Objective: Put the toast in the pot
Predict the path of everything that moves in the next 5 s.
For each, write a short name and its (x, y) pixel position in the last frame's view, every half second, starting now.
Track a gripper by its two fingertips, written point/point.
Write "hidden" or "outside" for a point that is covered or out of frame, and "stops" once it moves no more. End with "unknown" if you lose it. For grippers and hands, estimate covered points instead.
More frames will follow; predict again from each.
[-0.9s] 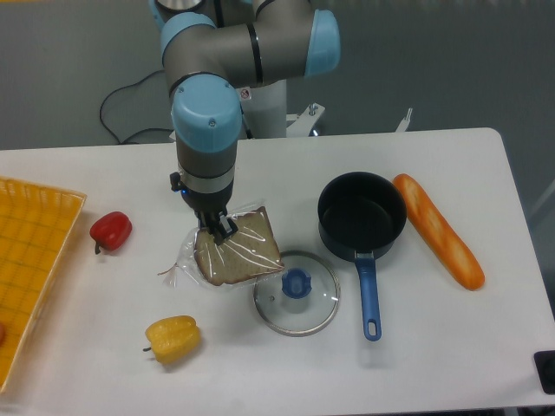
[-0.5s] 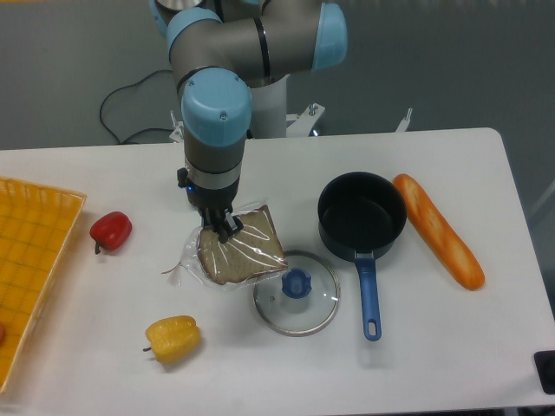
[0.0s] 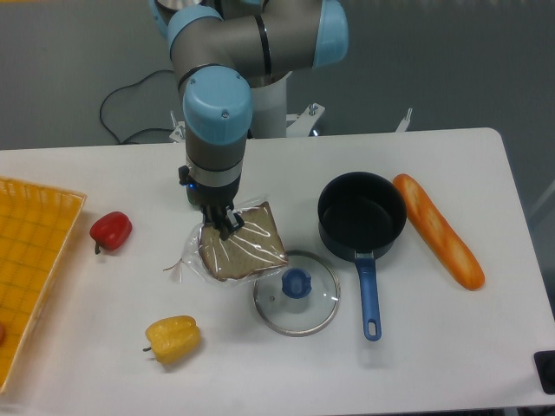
toast slice in clear plastic wrap: (243, 243) (251, 237) (267, 215) (285, 204) (307, 197) (325, 196) (330, 202) (335, 211) stops
gripper: (211, 226)/(211, 226) (219, 218)/(219, 218) (240, 194)/(240, 194) (261, 177)/(261, 177) (283, 171)/(283, 171) (303, 168)/(303, 168) (303, 177)/(303, 177) (312, 188)/(312, 187) (314, 190)/(313, 188) (313, 189)/(313, 187) (312, 185)/(312, 183)

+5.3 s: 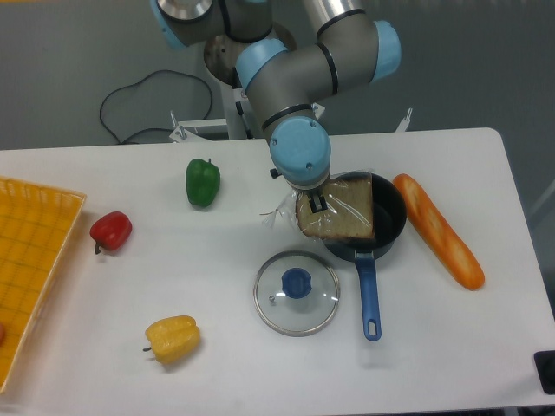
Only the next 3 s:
toast slice in clear plastic wrap: (336, 209) (339, 209) (343, 209) (347, 212) (352, 216) (356, 220) (356, 220)
gripper: (312, 185)/(311, 183) (314, 185)/(314, 183) (320, 184)/(319, 182) (320, 186)/(319, 183) (323, 194)/(316, 174) (329, 201)/(319, 170) (308, 224)/(290, 180)

